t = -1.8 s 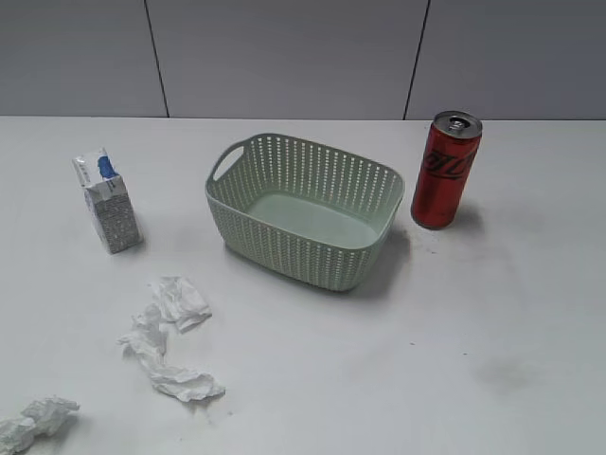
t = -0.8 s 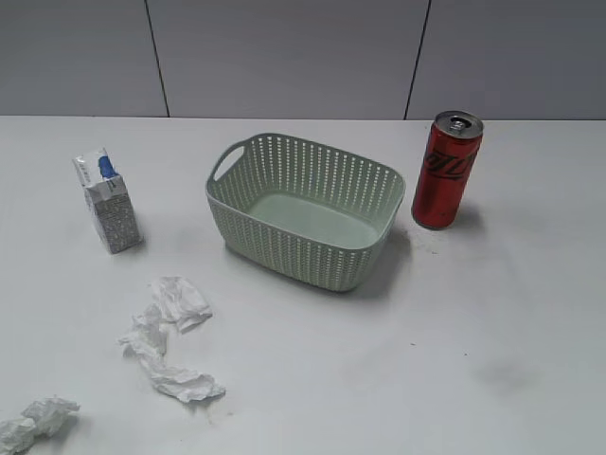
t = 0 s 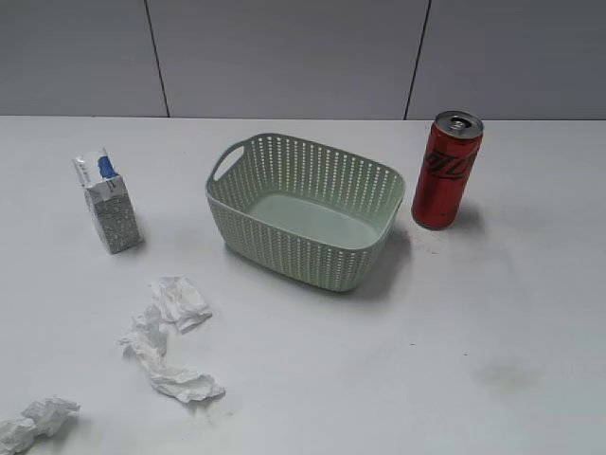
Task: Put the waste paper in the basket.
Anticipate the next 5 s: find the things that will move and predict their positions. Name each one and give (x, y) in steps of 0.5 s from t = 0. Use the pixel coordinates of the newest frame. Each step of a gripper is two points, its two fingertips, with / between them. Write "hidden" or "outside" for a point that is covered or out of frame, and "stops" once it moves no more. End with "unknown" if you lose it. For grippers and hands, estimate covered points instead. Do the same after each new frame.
twisted white tissue: (36, 424) (36, 424) (36, 424) (36, 424) (36, 424) hidden (38, 412) (59, 314) (150, 96) (246, 57) (275, 132)
robot's left gripper: outside outside outside outside/(13, 413) (26, 381)/(55, 434) (35, 408)/(60, 453) (46, 424)/(51, 433) (85, 304)/(86, 305) (174, 40)/(175, 40) (255, 20)/(257, 21) (279, 100)/(285, 102)

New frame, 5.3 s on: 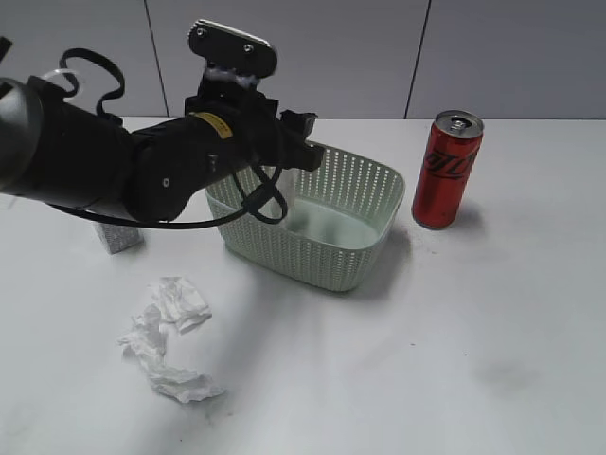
twisted white tissue: (287, 180) (292, 200) (294, 209) stops
long crumpled white tissue: (163, 361) (163, 361) (163, 361) (163, 361) (163, 362) (164, 365) (165, 367) (159, 357) (145, 335) (132, 314) (202, 162)
robot's left gripper: (277, 107)/(310, 123) (267, 97)/(320, 124) (247, 58)/(303, 87) (213, 178)/(258, 211) (154, 285)/(199, 320) (150, 325)/(191, 362) (144, 360)/(182, 399) (144, 372)/(172, 402) (150, 387)/(153, 390) (141, 352)/(143, 355) (193, 185)/(196, 187)

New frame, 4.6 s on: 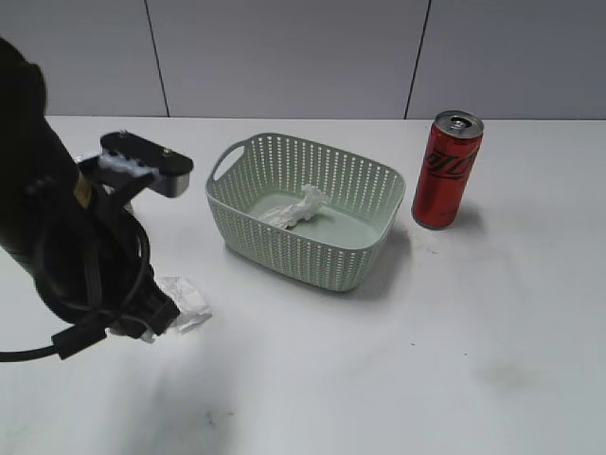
long crumpled white tissue: (128, 308) (231, 106) (282, 127) (325, 166) (337, 225) stops
robot's left gripper: (141, 321)/(143, 323) (223, 121)/(226, 123) (286, 92)/(289, 93) (275, 125)/(327, 151) (268, 120)/(322, 146) (195, 126)/(252, 155) (149, 237)/(192, 272) (171, 276)/(206, 312) (163, 289)/(198, 320) (167, 311)/(179, 321) (176, 243)/(176, 243)

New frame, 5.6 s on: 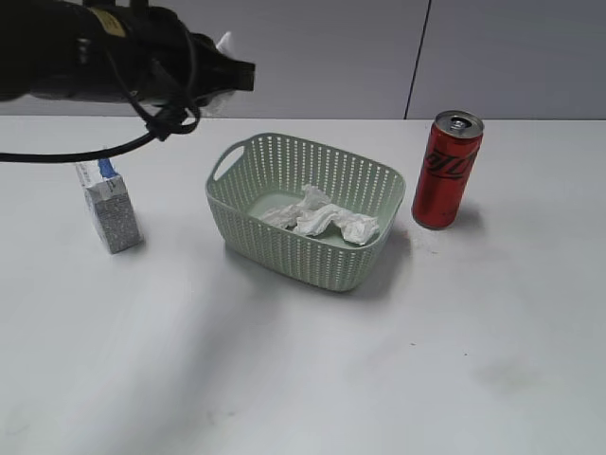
small crumpled white tissue: (221, 75) (285, 103) (285, 173) (275, 224) stops
robot's left gripper: (235, 71)/(235, 71) (302, 92)/(303, 92) (278, 116)/(328, 137) (264, 90)/(322, 111) (152, 115)/(205, 132) (3, 151)/(59, 163) outside outside outside stops

